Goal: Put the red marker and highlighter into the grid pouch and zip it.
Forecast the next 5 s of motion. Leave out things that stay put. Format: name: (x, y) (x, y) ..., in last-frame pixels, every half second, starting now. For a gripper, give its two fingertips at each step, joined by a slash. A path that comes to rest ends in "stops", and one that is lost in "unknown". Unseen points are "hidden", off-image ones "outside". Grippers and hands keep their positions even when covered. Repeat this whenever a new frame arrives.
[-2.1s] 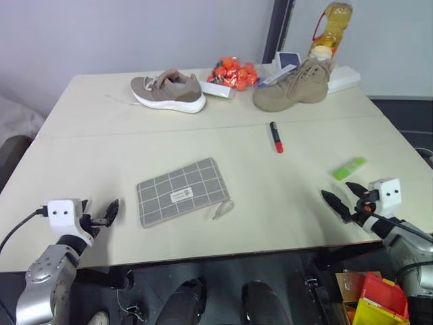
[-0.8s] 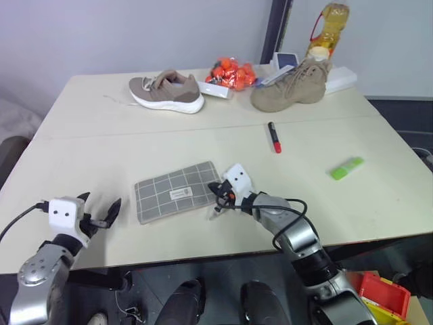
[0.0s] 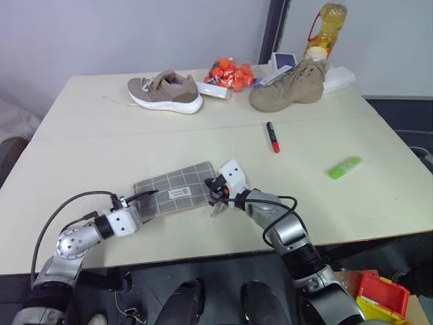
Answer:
gray grid pouch: (179, 190) (183, 175) (190, 159) (196, 157) (201, 154) (202, 156) (198, 160) (192, 148) (194, 146) (196, 148) (199, 149)
left gripper: (158, 190)/(153, 217) (166, 182)/(161, 193) (169, 168)/(171, 174) (178, 167)/(179, 173) (180, 165)/(182, 169) (180, 163)/(183, 165) (181, 160)/(184, 164) (172, 159)/(175, 161) (174, 157)/(177, 160) (176, 158)/(179, 161) (178, 159)/(180, 162)
right gripper: (204, 181)/(207, 179) (217, 170)/(227, 165) (231, 155)/(253, 145) (223, 158)/(242, 149) (223, 157)/(232, 152) (207, 162)/(210, 159) (176, 171)/(180, 167) (212, 172)/(225, 160) (217, 167)/(228, 157) (210, 160)/(218, 154) (204, 154)/(208, 151)

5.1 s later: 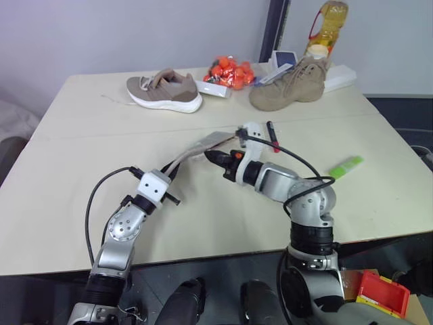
gray grid pouch: (199, 150) (202, 152) (206, 156) (198, 149) (192, 145) (191, 145) (191, 144) (195, 147) (205, 156) (216, 165) (216, 157)
red and black marker: (274, 137) (274, 137) (274, 137) (274, 137) (271, 136) (264, 132) (250, 136) (239, 151) (232, 161) (224, 168) (222, 159)
left gripper: (178, 159)/(181, 162) (179, 163)/(182, 166) (181, 167)/(184, 171) (175, 161)/(178, 164) (171, 156)/(175, 159) (170, 157)/(173, 160) (168, 156)/(172, 159) (172, 157)/(175, 160) (181, 164)/(183, 167) (192, 171)/(194, 174) (194, 164)/(196, 168)
right gripper: (204, 153)/(207, 150) (190, 164)/(193, 162) (173, 177)/(176, 174) (223, 161)/(234, 152) (264, 147)/(277, 138) (269, 143)/(275, 139) (263, 150)/(269, 144) (255, 162)/(259, 155) (247, 172)/(251, 159) (241, 176)/(246, 154) (296, 157)/(314, 146)

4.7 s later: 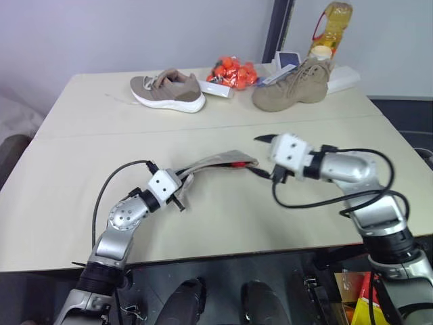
gray grid pouch: (216, 164) (216, 153) (221, 153) (213, 148) (211, 146) (216, 149) (225, 151) (232, 144) (236, 135) (240, 132) (241, 132)
red and black marker: (223, 165) (222, 156) (228, 155) (216, 149) (213, 147) (220, 150) (233, 150) (242, 142) hidden hidden hidden
green highlighter: hidden (347, 168) (348, 160) (282, 152) (255, 153) (251, 156) (242, 154) (231, 145) hidden hidden hidden
left gripper: (191, 168)/(194, 171) (196, 161)/(198, 165) (201, 160)/(203, 165) (190, 157)/(192, 161) (187, 156)/(189, 160) (191, 157)/(194, 161) (198, 156)/(201, 160) (204, 150)/(207, 153) (217, 143)/(221, 146) (221, 142)/(224, 144) (222, 141)/(225, 143)
right gripper: (246, 167)/(254, 139) (329, 150)/(354, 150) (340, 167)/(350, 168) (286, 164)/(294, 156) (265, 165)/(271, 155) (262, 167)/(268, 153) (253, 161)/(261, 141) (250, 146)/(262, 120) (229, 152)/(246, 137) (218, 154)/(234, 140) (227, 148)/(243, 141)

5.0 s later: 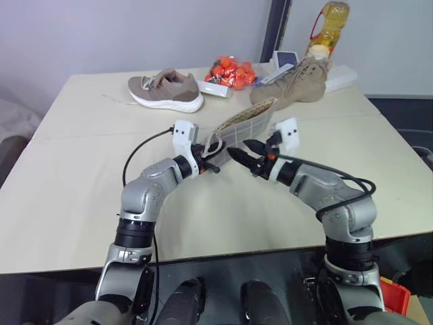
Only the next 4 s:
gray grid pouch: (241, 132) (241, 130) (240, 132) (223, 138) (223, 139) (228, 139) (223, 148) (216, 160) (210, 174)
left gripper: (222, 141)/(225, 143) (221, 140)/(225, 143) (220, 141)/(223, 143) (203, 146)/(207, 149) (202, 147)/(205, 150) (205, 147)/(208, 150) (195, 155)/(202, 160) (183, 165)/(195, 174) (164, 183)/(181, 192)
right gripper: (227, 148)/(243, 141) (211, 147)/(218, 143) (215, 145)/(219, 142) (275, 130)/(282, 126) (251, 141)/(264, 135) (203, 159)/(223, 150) (228, 161)/(243, 154) (253, 167)/(269, 158) (275, 175)/(292, 165)

